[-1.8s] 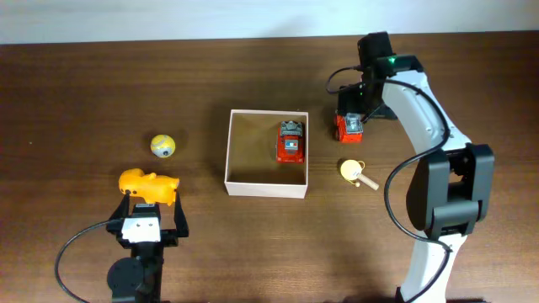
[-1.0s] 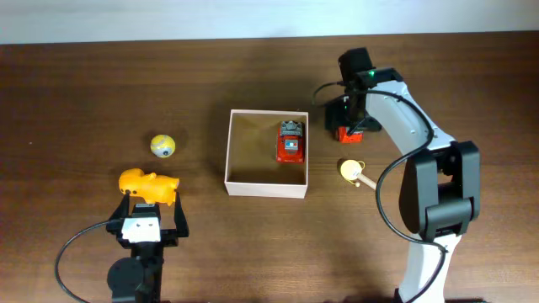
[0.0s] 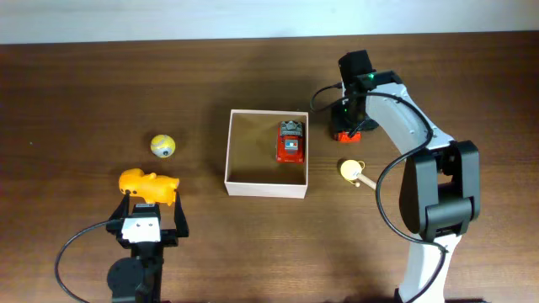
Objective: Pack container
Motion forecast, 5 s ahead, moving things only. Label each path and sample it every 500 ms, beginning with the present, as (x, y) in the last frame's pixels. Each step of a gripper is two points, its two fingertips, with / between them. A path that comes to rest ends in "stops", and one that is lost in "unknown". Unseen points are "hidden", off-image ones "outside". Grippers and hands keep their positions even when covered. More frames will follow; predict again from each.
red toy fire truck with grey ladder: (347, 125) (347, 124) (347, 124) (346, 114) (346, 104) (348, 85) (316, 78) (271, 92) (250, 112) (249, 127) (252, 129)
robot's right gripper: (339, 126)/(355, 125) (340, 125)/(354, 124) (340, 124)/(353, 123) (340, 113)/(352, 111) (340, 108)/(353, 106) (343, 83)/(356, 81) (324, 66)/(337, 64) (259, 98)/(271, 94) (248, 108)/(262, 107) (241, 126)/(255, 126) (246, 129)/(260, 129)

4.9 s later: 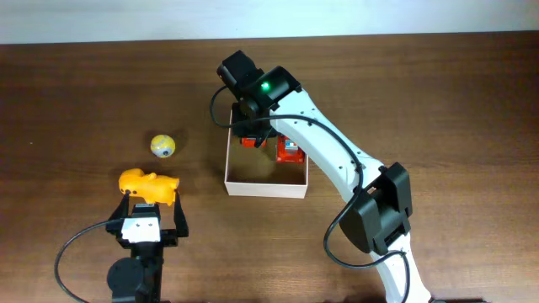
red toy fire truck with grey ladder: (253, 129) (249, 131) (244, 140) (245, 144) (240, 141) (235, 143) (235, 143) (248, 141) stops
robot's right gripper: (246, 129)/(260, 129) (242, 132)/(256, 132) (236, 138)/(250, 137) (238, 144)/(251, 143) (233, 140)/(246, 139) (221, 138)/(256, 136) (228, 136)/(255, 133) (239, 134)/(262, 131) (235, 127)/(259, 123) (250, 128)/(274, 124) (266, 121)/(281, 119)

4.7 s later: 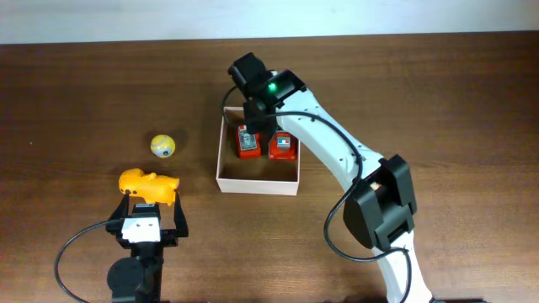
robot's right gripper: (259, 122)/(279, 120) (270, 120)/(277, 119) (266, 126)/(270, 126) (258, 137)/(262, 136) (251, 135)/(255, 135) (252, 138)/(256, 137) (255, 144)/(259, 143) (251, 139)/(255, 138) (247, 136)/(251, 136) (249, 138)/(253, 138) (258, 133)/(264, 132)

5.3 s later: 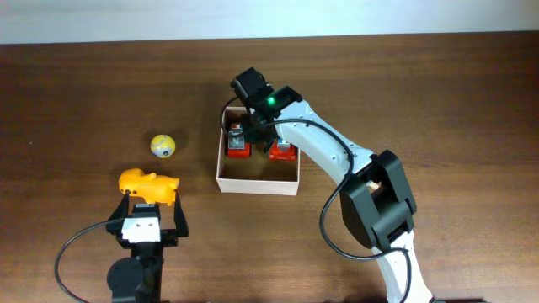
yellow rattle drum with wooden handle: (357, 173) (357, 173) (357, 173) (357, 173) (357, 173) (357, 174) (358, 175) (358, 176) (358, 181) stops
robot's right gripper: (257, 132)/(264, 131) (253, 116)/(272, 111) (315, 94)/(350, 86) (354, 108)/(390, 102) (352, 144)/(386, 136) (339, 173)/(369, 166) (334, 174)/(363, 166) (339, 170)/(356, 165) (343, 168)/(352, 166) (340, 166)/(352, 163) (341, 137)/(357, 135)

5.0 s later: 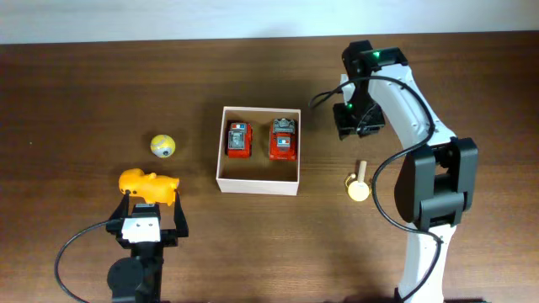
yellow rattle drum with wooden handle: (359, 184) (359, 184) (359, 184) (359, 184) (359, 184) (359, 184) (360, 184) (360, 184) (360, 184) (360, 184) (359, 164)
robot's right gripper: (342, 137)/(357, 136) (351, 151)/(367, 152) (349, 163)/(365, 165) (348, 167)/(363, 169) (344, 159)/(358, 160) (347, 169)/(361, 168) (351, 171)/(358, 171) (351, 166)/(356, 166) (352, 167)/(357, 166) (355, 170)/(356, 170) (353, 164)/(354, 164)

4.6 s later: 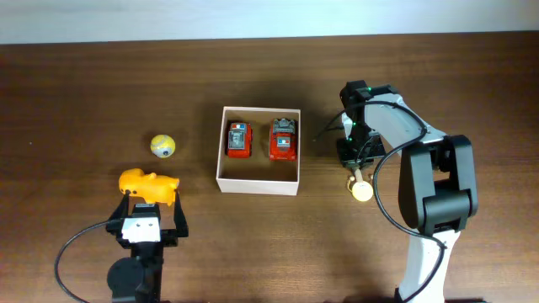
yellow rattle drum with wooden handle: (360, 184) (359, 157) (355, 128) (329, 106) (285, 107) (262, 118) (258, 127) (261, 133) (264, 140) (262, 144) (260, 148)
robot's right gripper: (355, 170)/(356, 170) (352, 157)/(353, 157) (353, 105)/(355, 105) (320, 85)/(323, 85) (273, 87)/(276, 86) (251, 98)/(254, 98) (253, 105)/(256, 105) (258, 116)/(261, 116) (260, 122)/(263, 122) (253, 121)/(269, 121) (253, 106)/(274, 104)

